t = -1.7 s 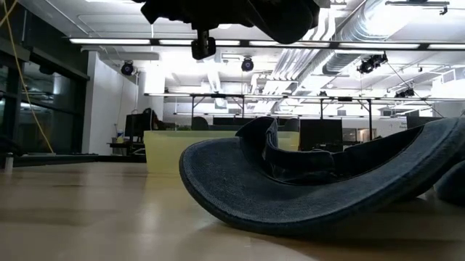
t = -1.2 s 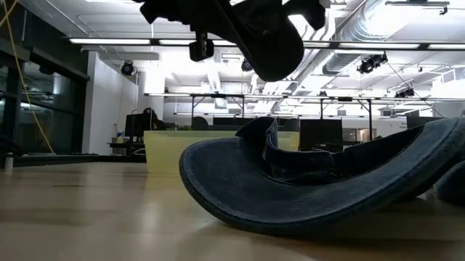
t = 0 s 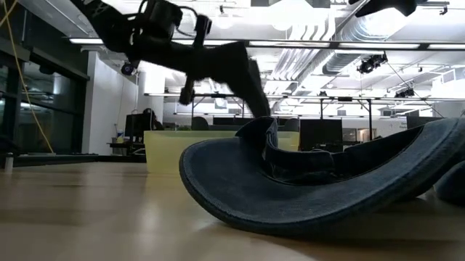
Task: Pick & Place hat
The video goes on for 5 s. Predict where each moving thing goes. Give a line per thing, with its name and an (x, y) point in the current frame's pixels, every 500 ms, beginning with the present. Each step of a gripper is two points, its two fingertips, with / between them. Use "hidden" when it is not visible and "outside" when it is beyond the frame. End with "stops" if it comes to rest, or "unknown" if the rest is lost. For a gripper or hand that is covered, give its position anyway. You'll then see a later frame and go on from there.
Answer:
black cap: (236, 73) (231, 89) (229, 99) (230, 103) (231, 108) (226, 113) (219, 118) (215, 130) (215, 148) (217, 155) (217, 155)
robot's left gripper: (235, 73)/(235, 73) (232, 85)/(232, 85) (232, 88)/(232, 88) (250, 95)/(250, 95) (237, 122)/(237, 122) (231, 132)/(241, 115) (223, 136)/(236, 113) (211, 124)/(229, 109) (177, 128)/(194, 124) (186, 108)/(201, 98) (194, 93)/(210, 73)
robot's right gripper: (350, 3)/(356, 15) (352, 8)/(358, 19) (351, 10)/(357, 20) (347, 16)/(353, 25) (345, 18)/(352, 28) (344, 21)/(351, 31) (344, 21)/(351, 31) (345, 21)/(351, 31) (345, 21)/(351, 31) (347, 20)/(352, 31) (348, 18)/(353, 30)

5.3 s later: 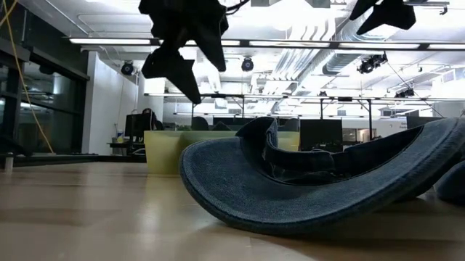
blue denim cap: (320, 175) (320, 175) (320, 175) (319, 175) (318, 175) (316, 175) (317, 176) (319, 176) (321, 177) (319, 174) (313, 167)
robot's left gripper: (202, 95)/(222, 72) (204, 96)/(222, 72) (204, 123)/(229, 102) (235, 108)/(265, 81) (227, 126)/(261, 101) (251, 132)/(289, 111) (223, 157)/(267, 141) (236, 160)/(284, 140) (237, 160)/(283, 141) (239, 174)/(260, 166) (253, 170)/(254, 170)
robot's right gripper: (351, 20)/(357, 34) (358, 32)/(362, 46) (383, 47)/(391, 58) (448, 23)/(444, 38) outside outside outside outside outside outside outside

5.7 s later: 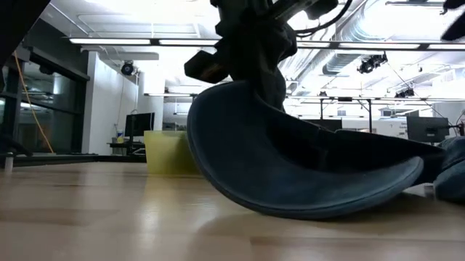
blue denim cap: (304, 156) (304, 96) (290, 56) (294, 36) (298, 26) (299, 22) (301, 28) (312, 46) (327, 55) (330, 37) (338, 25)
robot's left gripper: (261, 109)/(262, 109) (260, 57)/(260, 57) (251, 30)/(251, 30) (249, 17)/(249, 17) (260, 9)/(260, 9) (263, 6)/(263, 6) (263, 5)/(265, 3) (248, 13)/outside (236, 22)/(244, 5) (249, 16)/outside (272, 20)/outside
robot's right gripper: (448, 12)/(444, 41) (424, 32)/(423, 68) (386, 3)/(386, 41) (325, 10)/(338, 54) (291, 15)/(304, 54) (299, 31)/(304, 47) (305, 36)/(305, 37) (322, 63)/(322, 64) (338, 73)/(338, 73) (340, 45)/(340, 46) (356, 34)/(356, 34)

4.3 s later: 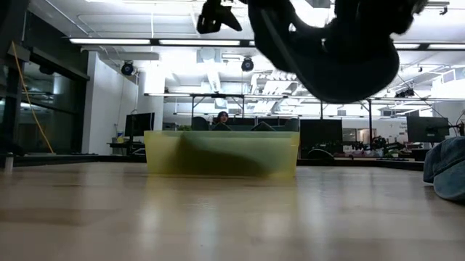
blue denim cap: (328, 45) (333, 25) (345, 25) (340, 29) (329, 34) (331, 30) (327, 28) (321, 26) (316, 25) (315, 25) (306, 35)
robot's left gripper: (240, 23)/(246, 5) (267, 8)/outside (277, 27)/outside (302, 25)/outside (318, 29)/outside (312, 41)/outside (314, 29)/outside (317, 24)/outside (313, 28)/(318, 6) (314, 24)/(314, 23) (304, 44)/(304, 44)
robot's right gripper: (340, 60)/(340, 60) (346, 33)/(346, 33) (364, 34)/(364, 35) (360, 39)/(359, 39) (348, 45)/(348, 45) (363, 37)/(363, 37) (351, 39)/(351, 40) (338, 38)/(338, 39) (333, 35)/(333, 36) (332, 34)/(332, 35) (330, 32)/(328, 39)

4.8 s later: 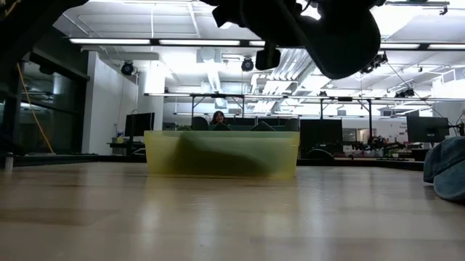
blue denim cap: (315, 25) (292, 49) (269, 54) (253, 47) (239, 50) (237, 71) (240, 86) (246, 95) (243, 106) (243, 114) (242, 115)
robot's left gripper: (312, 31)/(312, 31) (291, 54)/(291, 54) (271, 50)/(271, 50) (253, 49)/(253, 49) (239, 62)/(239, 62) (237, 89)/(237, 89) (236, 95)/(236, 95) (248, 111)/(248, 111) (246, 120)/(248, 114) (243, 128)/(254, 102) (246, 121)/(259, 96)
robot's right gripper: (332, 32)/(330, 38) (329, 24)/(330, 34) (341, 24)/(345, 35) stops

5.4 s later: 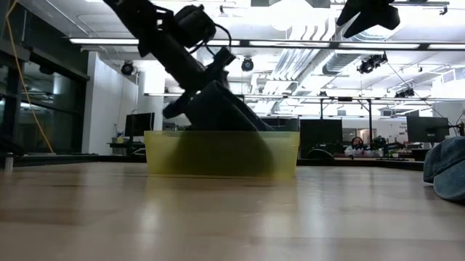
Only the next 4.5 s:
black cap: (217, 155) (217, 155) (217, 155) (217, 155) (218, 156) (223, 156) (229, 156) stops
blue denim cap: (226, 122) (224, 124) (222, 125) (222, 126) (224, 133) (228, 136) stops
robot's left gripper: (219, 125)/(237, 108) (190, 111)/(209, 104) (191, 91)/(208, 75) (197, 79)/(214, 58) (207, 94)/(226, 71) (204, 124)/(222, 113) (208, 118)/(224, 104) (220, 85)/(236, 74) (224, 107)/(240, 102) (225, 129)/(240, 125)

